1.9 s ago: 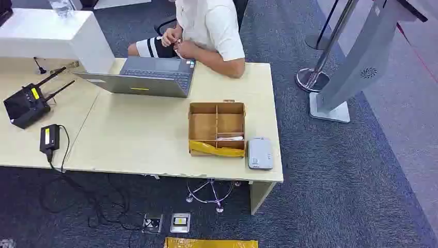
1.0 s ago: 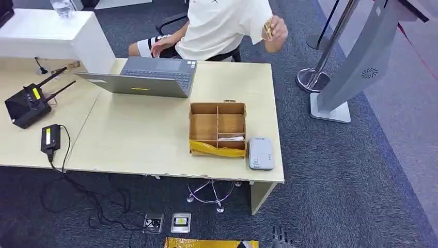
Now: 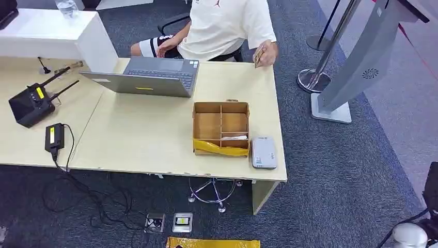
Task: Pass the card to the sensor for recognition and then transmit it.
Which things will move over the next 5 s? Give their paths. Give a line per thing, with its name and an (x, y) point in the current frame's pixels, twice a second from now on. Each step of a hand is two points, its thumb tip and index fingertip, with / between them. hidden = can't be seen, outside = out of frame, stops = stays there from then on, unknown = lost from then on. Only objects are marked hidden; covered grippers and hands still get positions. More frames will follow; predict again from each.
yellow printed card: (259, 56) (258, 56) (284, 46) (294, 48) (288, 51) (274, 57) (253, 66) (223, 90) (213, 111) (209, 120) (220, 116)
human hand on the right: (261, 47)/(261, 54) (261, 45)/(261, 53) (280, 36)/(287, 34) (284, 35)/(289, 38) (282, 36)/(288, 40) (272, 44)/(277, 48) (252, 52)/(257, 58) (223, 73)/(229, 82) (213, 97)/(219, 103) (208, 111)/(214, 115) (202, 82)/(205, 87)
right robot hand: outside outside outside (414, 105)/(437, 96) (379, 112)/(437, 76) (314, 112)/(373, 57) (256, 116)/(274, 54) (222, 122)/(220, 66) (214, 127)/(208, 74) (209, 127)/(201, 84) (216, 117)/(214, 96)

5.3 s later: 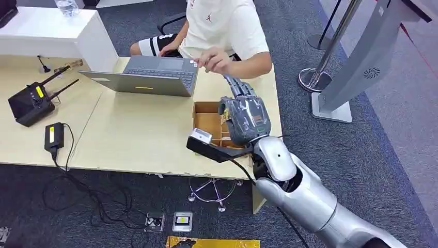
yellow printed card: (228, 114) (263, 123) (270, 139) (271, 146) (274, 135) (279, 119) (239, 88) (218, 90) (223, 97) (226, 102) (226, 99)
human hand on the right: (197, 60)/(198, 66) (207, 62)/(211, 72) (206, 66)/(210, 76) (204, 71)/(209, 81) (206, 72)/(210, 82) (208, 71)/(211, 81) (233, 56)/(241, 68) (205, 75)/(207, 95) (214, 84)/(218, 97) (219, 89)/(225, 98) (219, 87)/(222, 97)
right robot hand: (221, 111)/(223, 102) (257, 121)/(261, 113) (262, 138)/(267, 131) (263, 148)/(267, 140) (268, 135)/(272, 128) (274, 116)/(279, 110) (241, 91)/(233, 83) (218, 95)/(211, 86) (221, 101)/(217, 93) (224, 105)/(220, 98) (224, 104)/(220, 93)

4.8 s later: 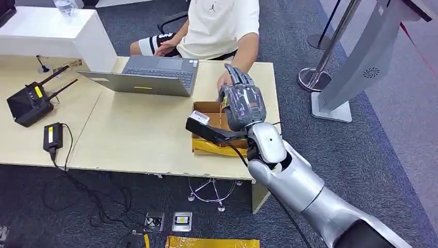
yellow printed card: (226, 102) (227, 94) (222, 66) (224, 79) (223, 84) stops
human hand on the right: (219, 90)/(225, 99) (219, 84)/(217, 94) (216, 61)/(215, 68) (219, 75)/(220, 82) (219, 79)/(221, 88) stops
left robot hand: outside outside outside outside outside outside outside (85, 229)/(69, 218) (42, 241)/(23, 239) outside outside
right robot hand: (224, 105)/(220, 98) (223, 103)/(220, 86) (288, 113)/(302, 74) (347, 180)/(379, 161) outside outside outside outside outside outside outside

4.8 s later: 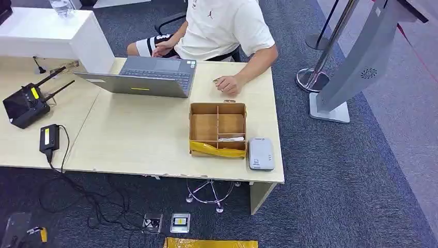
right robot hand: outside outside outside (368, 222)/(402, 222) (307, 166)/(331, 138) (258, 124)/(272, 75) (250, 141)/(258, 96) (241, 158)/(244, 118) (227, 165)/(225, 126) (204, 166)/(200, 125) (202, 166)/(198, 127)

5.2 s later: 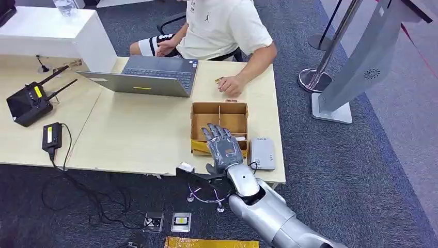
white paper card: (232, 138) hidden (232, 138) (232, 138) (232, 138) (232, 138) (231, 140) (231, 140) (233, 92) (220, 73) (242, 84)
human hand on the right: (219, 82)/(221, 90) (218, 82)/(220, 90) (218, 82)/(220, 90) (218, 82)/(220, 90) (218, 82)/(220, 90) (218, 82)/(220, 90) (218, 82)/(220, 90) (218, 82)/(220, 90) (217, 80)/(220, 84) (219, 66)/(222, 73) (231, 84)/(236, 91)
right robot hand: (207, 166)/(203, 129) (216, 163)/(214, 126) (219, 156)/(219, 119) (220, 152)/(221, 118) (224, 150)/(224, 122) (229, 147)/(229, 129) (232, 144)/(233, 134) (232, 144)/(233, 134) (232, 95)/(232, 86) (211, 77)/(210, 66) (241, 82)/(246, 56)

